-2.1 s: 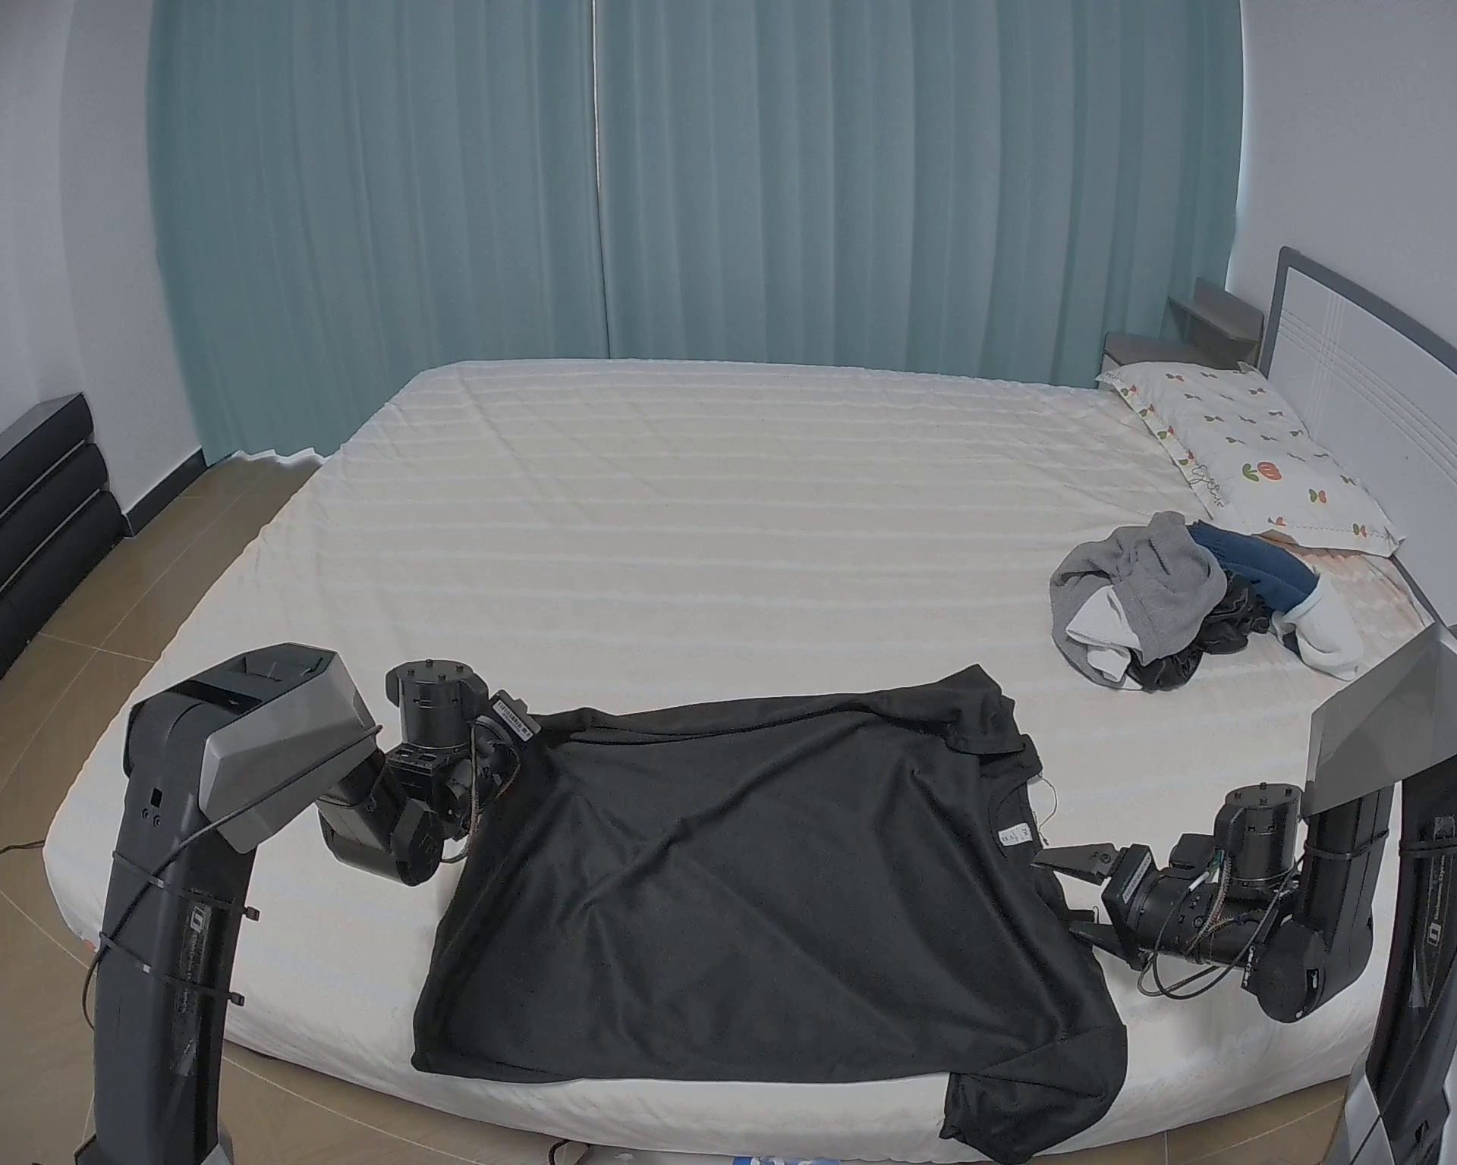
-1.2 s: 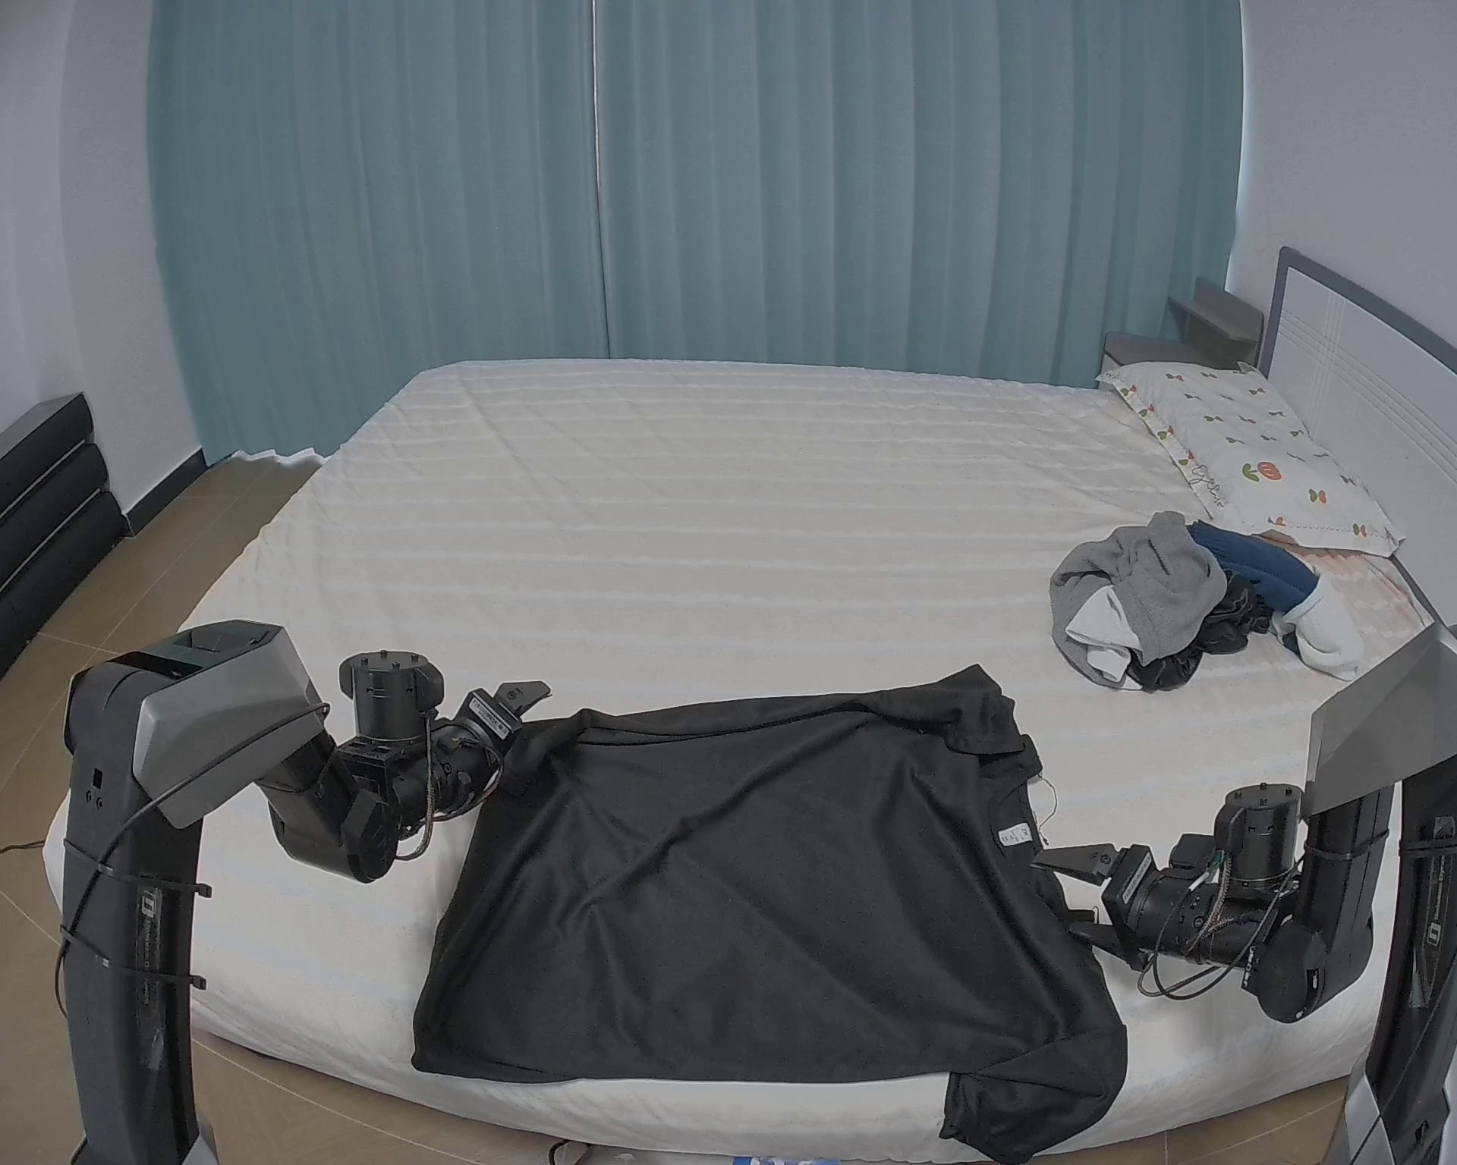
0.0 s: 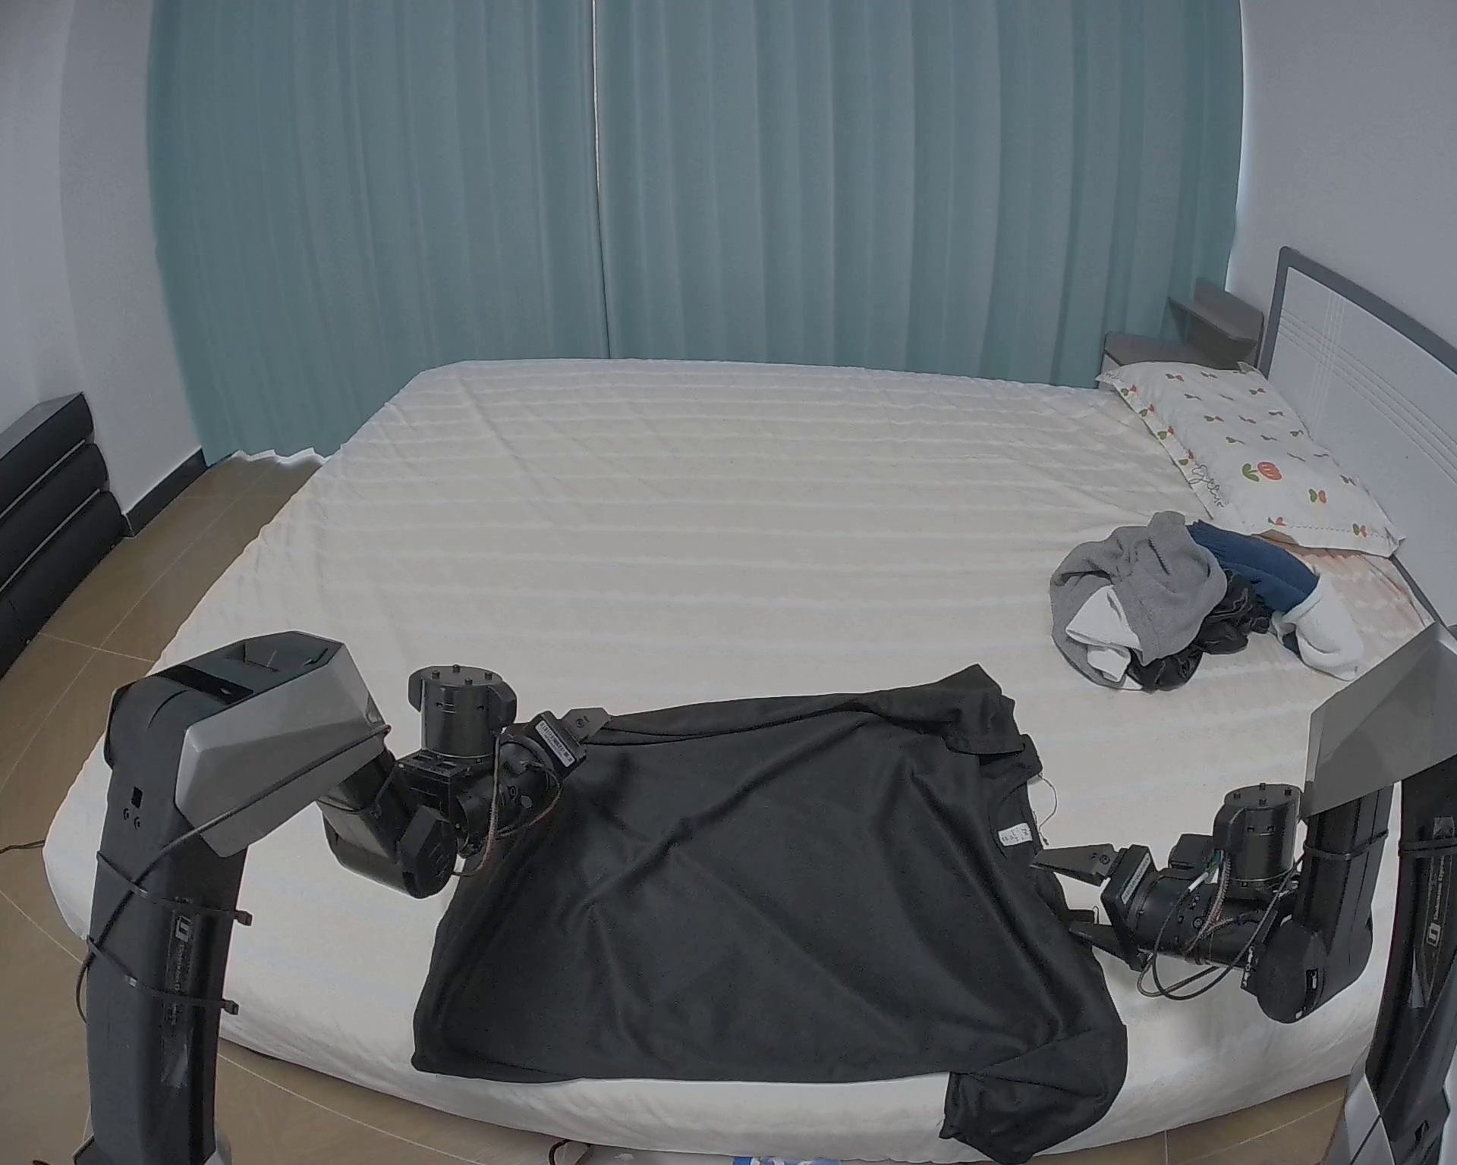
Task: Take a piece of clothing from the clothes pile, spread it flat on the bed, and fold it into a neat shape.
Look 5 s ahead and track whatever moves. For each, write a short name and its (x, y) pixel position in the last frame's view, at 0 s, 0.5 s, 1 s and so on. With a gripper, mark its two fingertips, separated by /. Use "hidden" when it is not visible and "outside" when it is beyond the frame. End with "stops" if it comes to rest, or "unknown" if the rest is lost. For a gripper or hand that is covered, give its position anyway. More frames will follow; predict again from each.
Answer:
robot's left gripper: (539, 772)/(602, 715) (459, 674)/(499, 604) (457, 710)/(501, 643) (478, 727)/(515, 686) (478, 659)/(480, 655) (467, 706)/(501, 658) (483, 733)/(531, 670) (482, 739)/(534, 687) (485, 680)/(488, 677) (481, 678)/(484, 675) (483, 732)/(530, 675)

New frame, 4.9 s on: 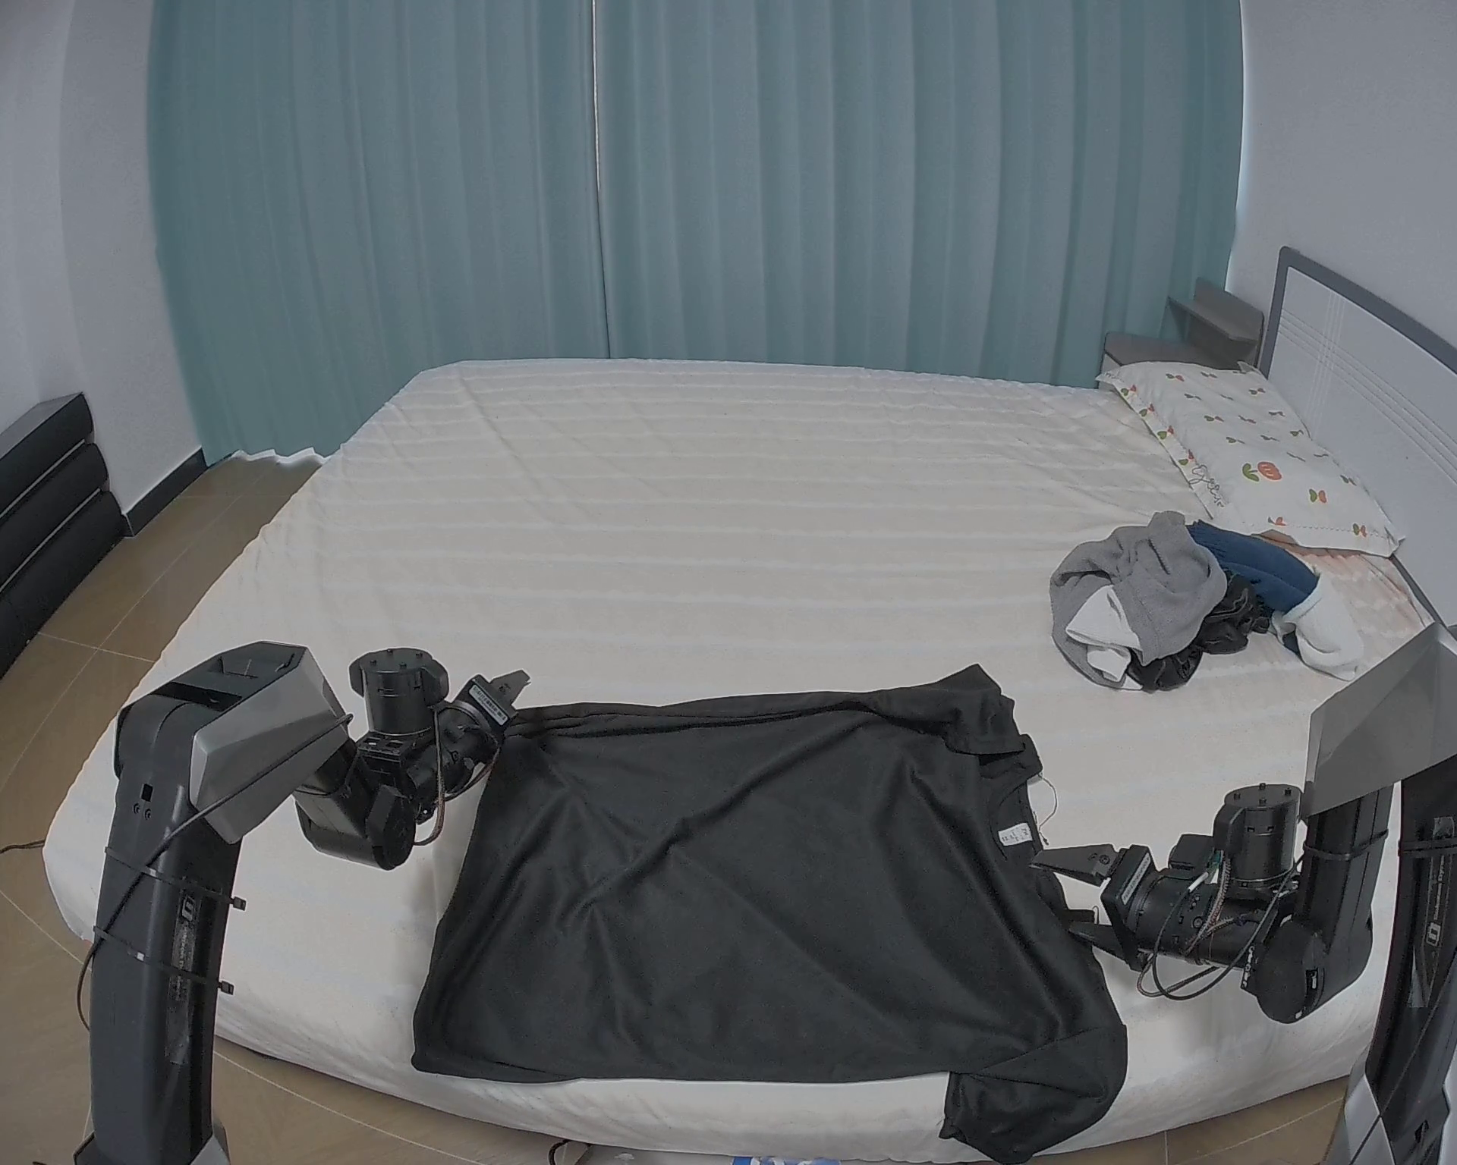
robot's left gripper: (485, 720)/(522, 677) (474, 733)/(525, 674) (459, 754)/(517, 695) (484, 732)/(503, 715) (476, 685)/(479, 680) (470, 658)/(474, 654) (434, 699)/(483, 640) (444, 755)/(484, 685) (453, 804)/(500, 731) (445, 820)/(487, 743) (446, 825)/(488, 749)
robot's right gripper: (1041, 850)/(1075, 916) (1041, 850)/(1075, 916) (1041, 852)/(1075, 918) (1040, 852)/(1075, 918) (1041, 852)/(1075, 918) (1038, 854)/(1073, 919) (1037, 855)/(1072, 920) (1040, 786)/(1074, 853) (960, 710)/(1009, 776) (902, 689)/(962, 747) (915, 619)/(975, 672)

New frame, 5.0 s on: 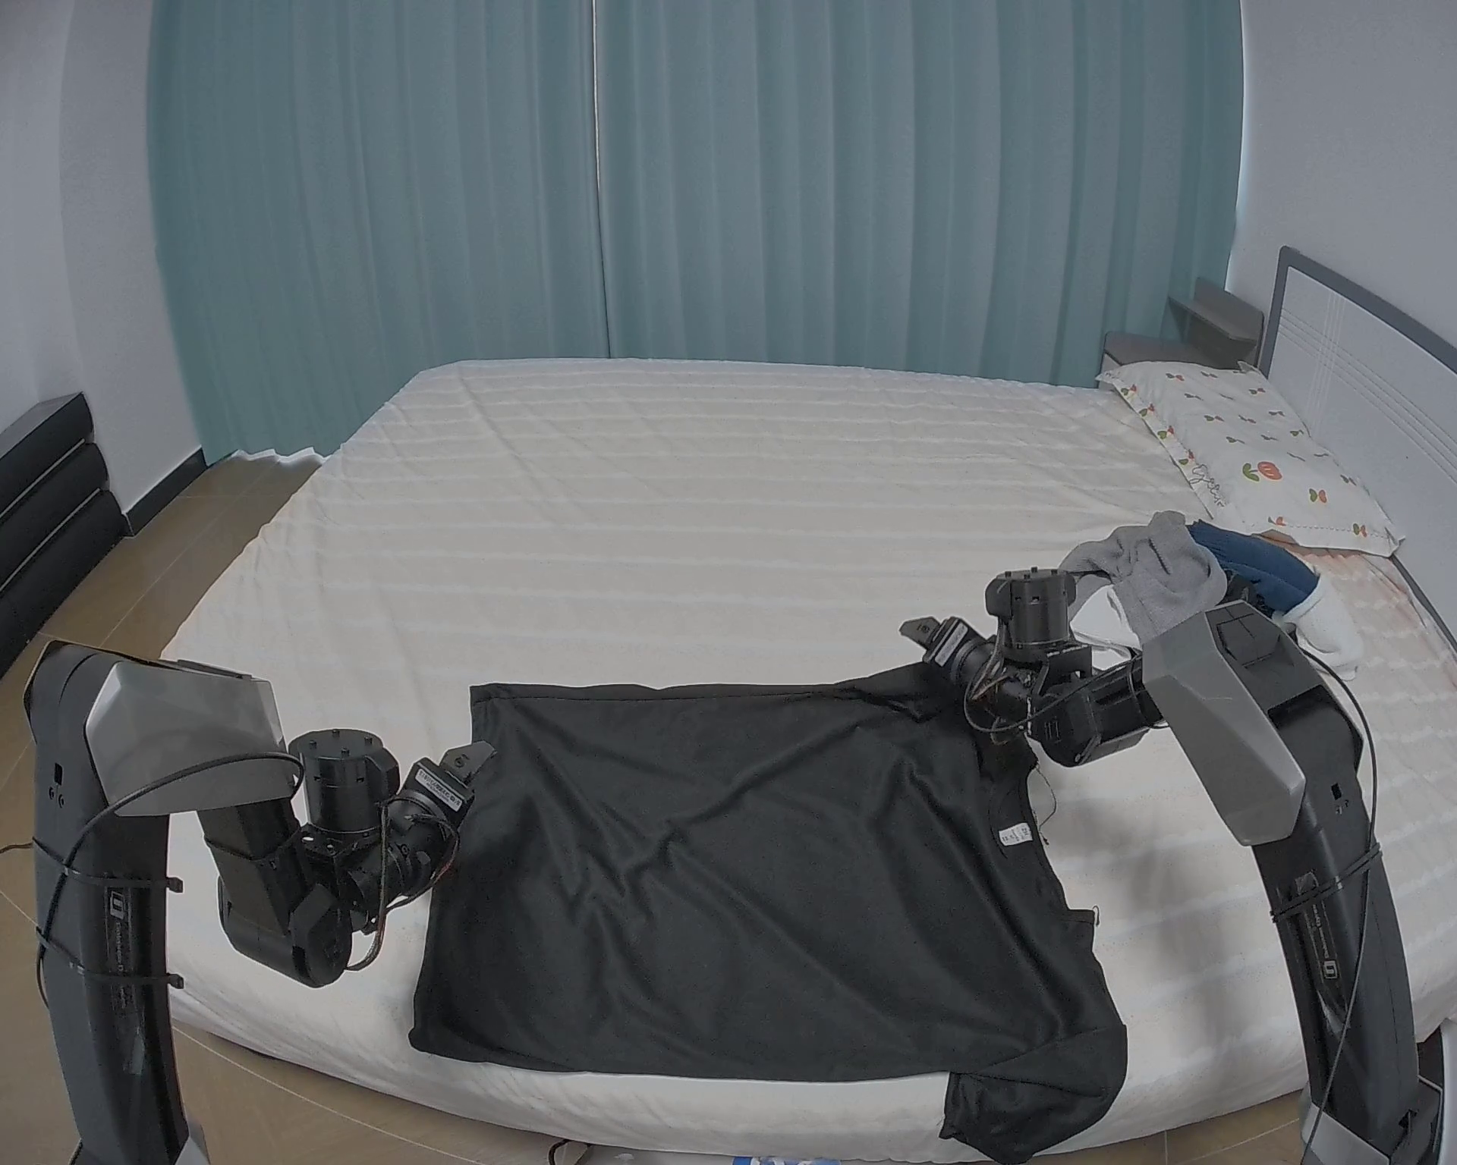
black T-shirt: (763, 887) (765, 883) (765, 883) (765, 883) (765, 883) (765, 883) (768, 881) (773, 879) (778, 877) (776, 878) (778, 846)
robot's right gripper: (915, 619)/(975, 672) (945, 565)/(1000, 616) (945, 630)/(1003, 679) (969, 696)/(1026, 743) (989, 706)/(1033, 760) (998, 701)/(1041, 751) (1004, 731)/(1026, 752) (1050, 693)/(1054, 696) (1068, 688)/(1070, 691) (1051, 681)/(1093, 729) (1070, 697)/(1110, 755)

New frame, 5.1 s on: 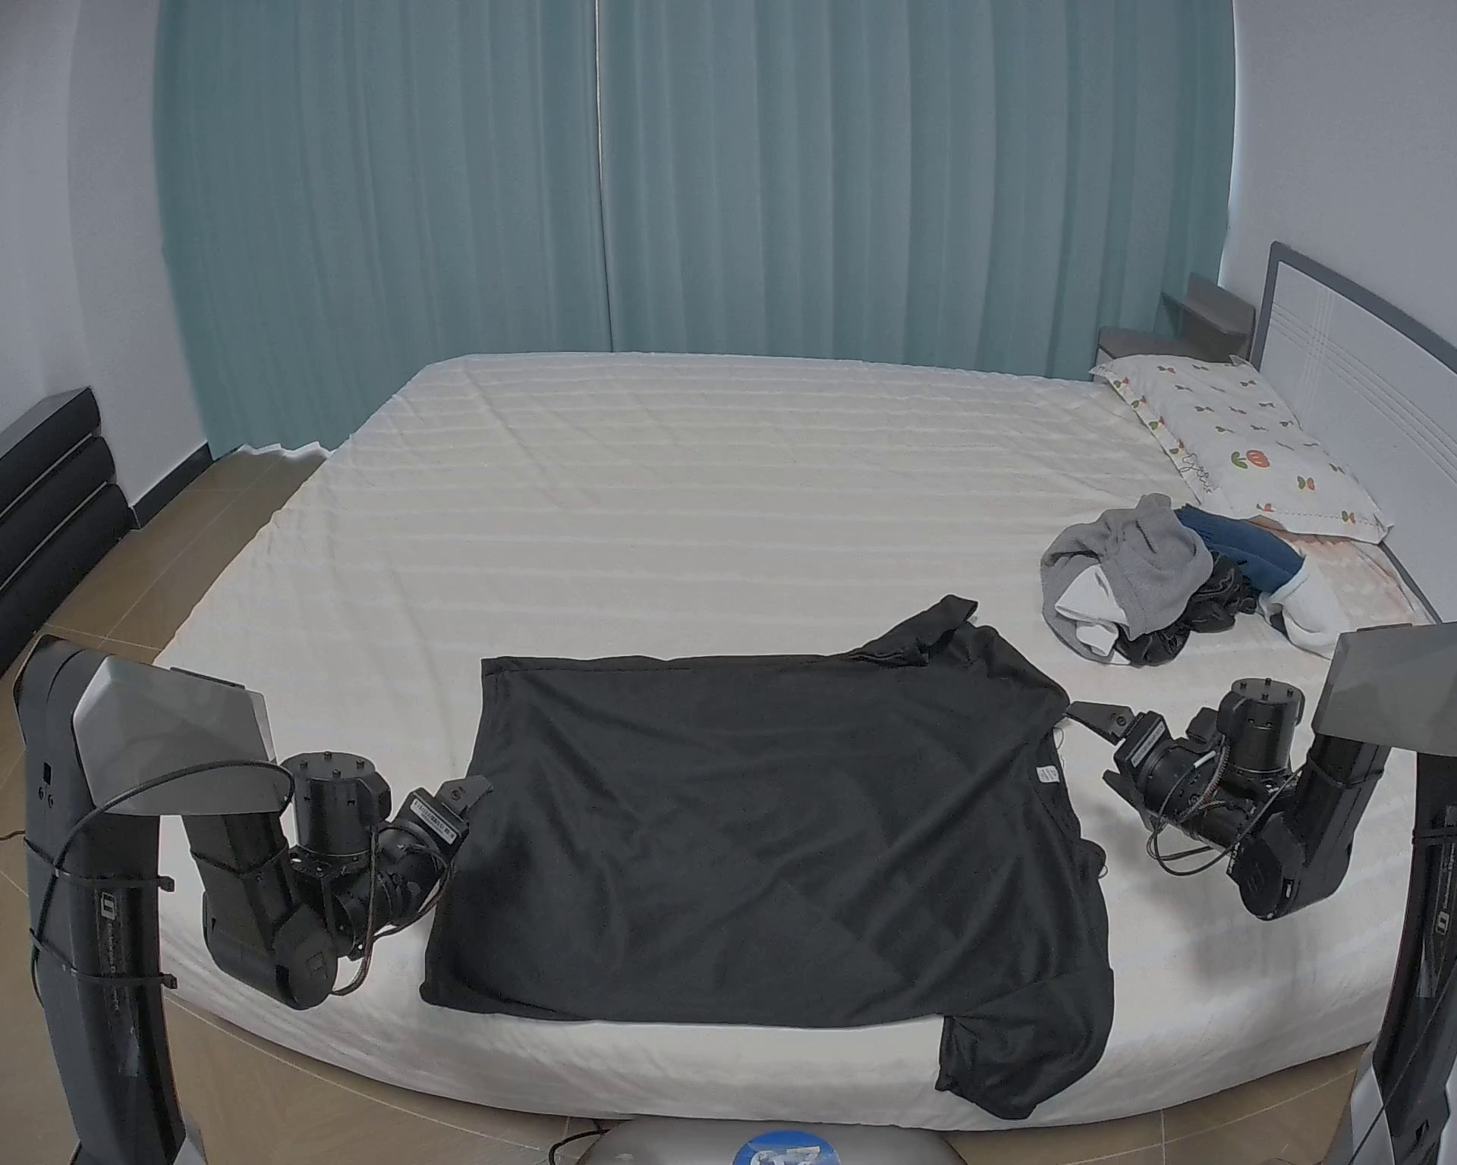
black T-shirt: (779, 837) (779, 799) stops
robot's left gripper: (438, 857)/(485, 783) (417, 915)/(491, 866) (437, 956)/(518, 915) (443, 940)/(521, 901) (425, 926)/(429, 924) (391, 928)/(396, 927) (353, 936)/(440, 906) (391, 910)/(462, 854) (415, 883)/(470, 812) (417, 897)/(474, 828) (418, 901)/(475, 832)
robot's right gripper: (1076, 701)/(1110, 766) (1092, 732)/(1120, 799) (1090, 745)/(1120, 810) (1089, 748)/(1119, 813) (1078, 781)/(1118, 836) (1074, 775)/(1113, 829) (1072, 760)/(1112, 815) (1040, 698)/(1082, 755) (1016, 718)/(1055, 760) (1063, 734)/(1066, 737) (1081, 729)/(1084, 732)

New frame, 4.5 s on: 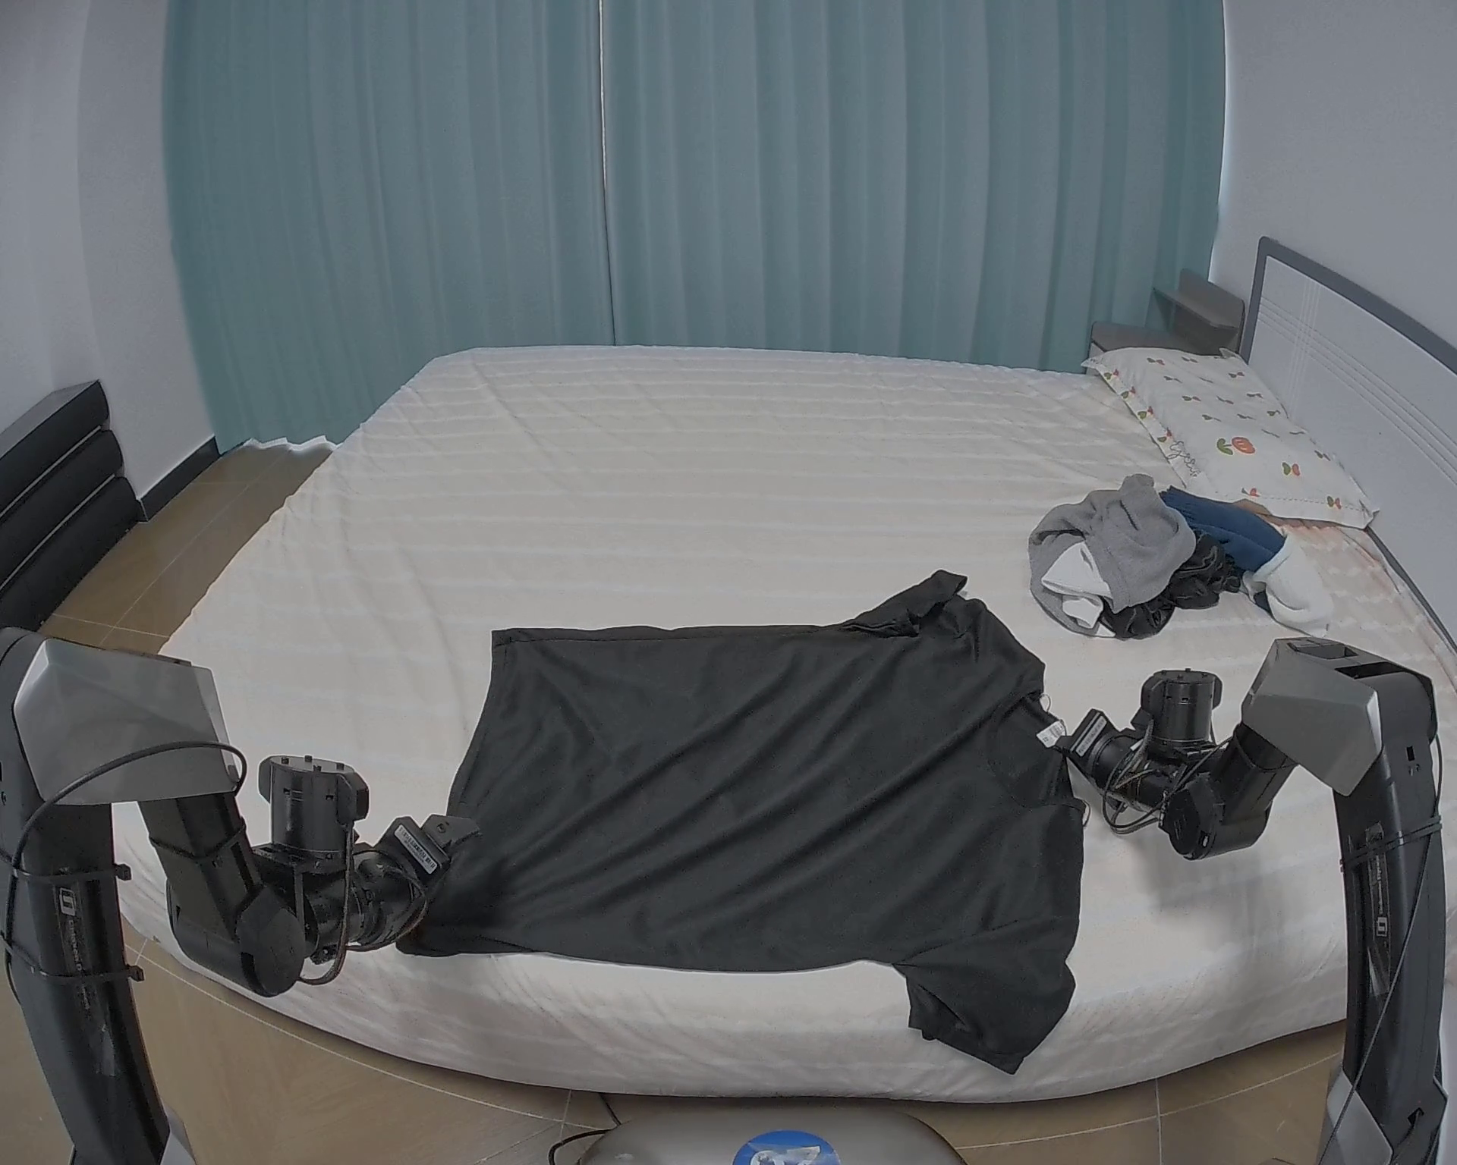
black T-shirt: (765, 796) (768, 796) (769, 796) (769, 796) (769, 794) (769, 785) (769, 775) stops
robot's left gripper: (417, 897)/(474, 828) (418, 901)/(475, 832) (419, 899)/(475, 830) (419, 893)/(475, 824) (419, 895)/(475, 826) (420, 895)/(471, 821) (420, 892)/(470, 818) (418, 894)/(472, 823) (402, 914)/(471, 859) (426, 929)/(500, 879) (448, 920)/(473, 906)
robot's right gripper: (1063, 734)/(1066, 737) (1081, 729)/(1084, 732) (1090, 726)/(1092, 729) (1070, 698)/(1113, 752) (1095, 692)/(1141, 750) (1068, 840)/(1124, 879) (1018, 899)/(1082, 916) (1059, 951)/(1062, 951) (1074, 975)/(1078, 975) stops

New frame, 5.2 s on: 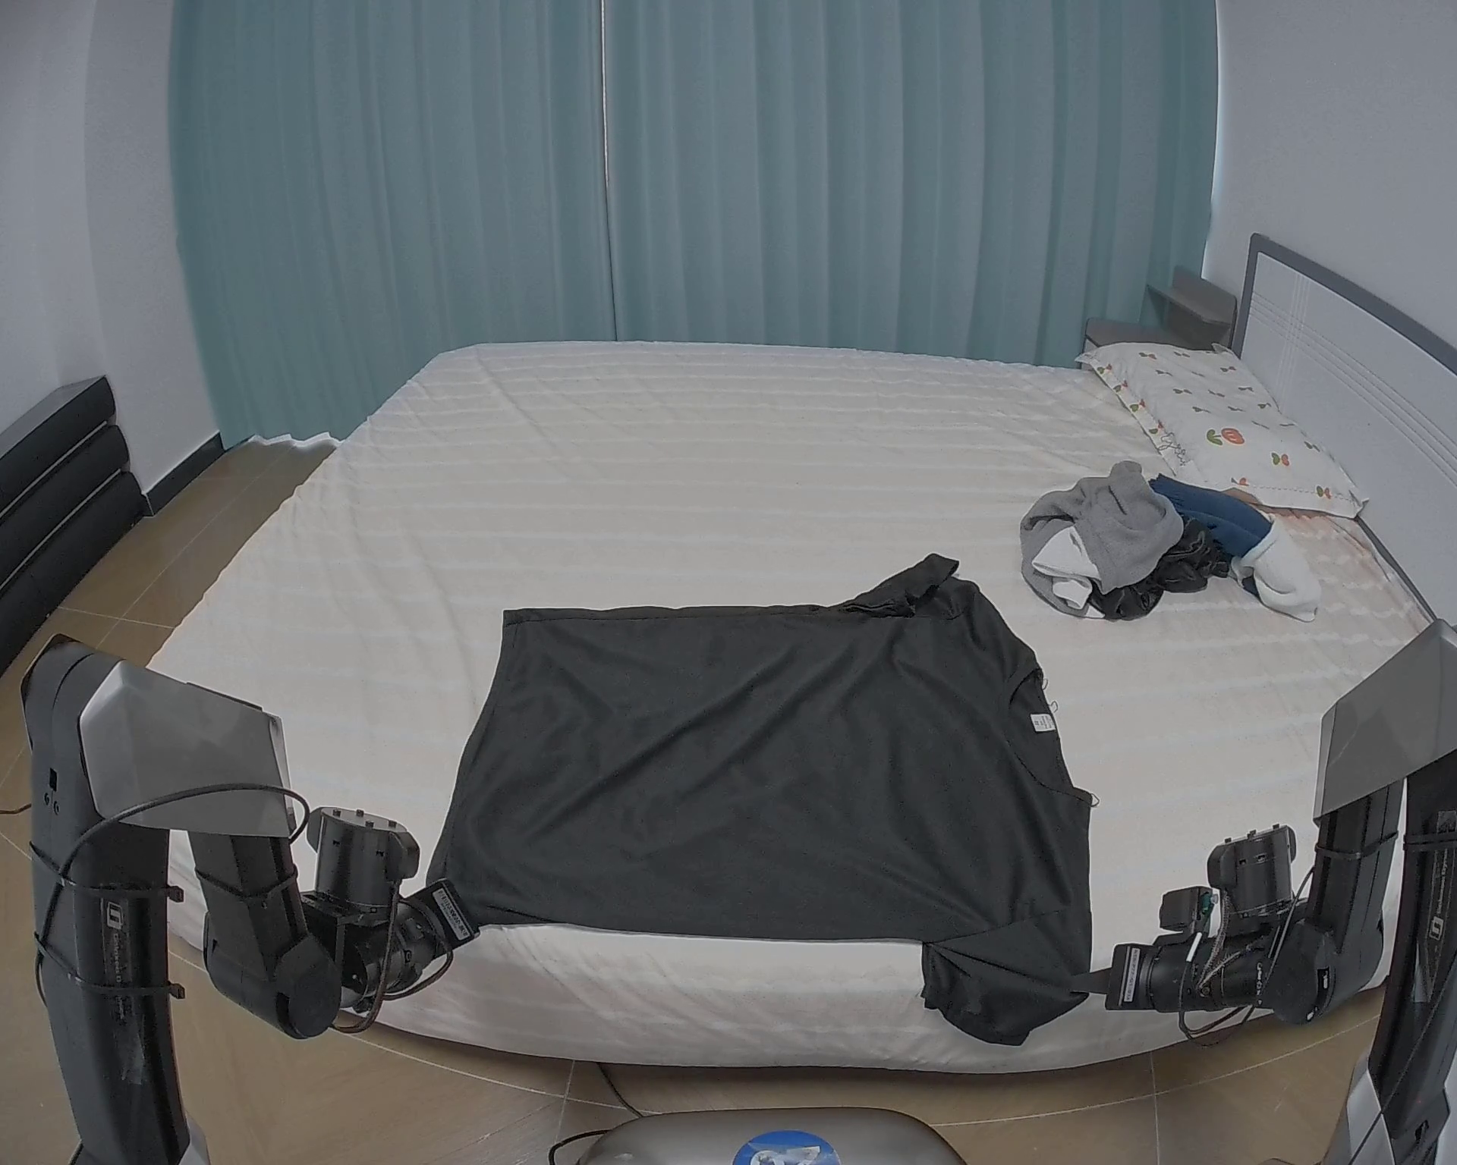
black T-shirt: (776, 771) (773, 773) (769, 777) (770, 780) (772, 780) (787, 780) (808, 802) (826, 837) (820, 853) (789, 866) (788, 881)
robot's left gripper: (448, 915)/(452, 913) (408, 912)/(413, 910) (393, 924)/(398, 923) (399, 938)/(407, 936) (365, 919)/(452, 890) (376, 890)/(455, 845) (381, 884)/(457, 835) (401, 887)/(477, 836) (414, 892)/(491, 841) (403, 881)/(475, 825) (406, 876)/(474, 815)
robot's right gripper: (1075, 975)/(1079, 975) (1079, 977)/(1083, 977) (1081, 979)/(1084, 979) (1074, 979)/(1086, 980) (1048, 909)/(1105, 933) (1069, 813)/(1098, 873) (1074, 798)/(1101, 859) (1072, 795)/(1100, 855) (1069, 798)/(1098, 858) (1055, 807)/(1086, 865) (1009, 758)/(1051, 813)

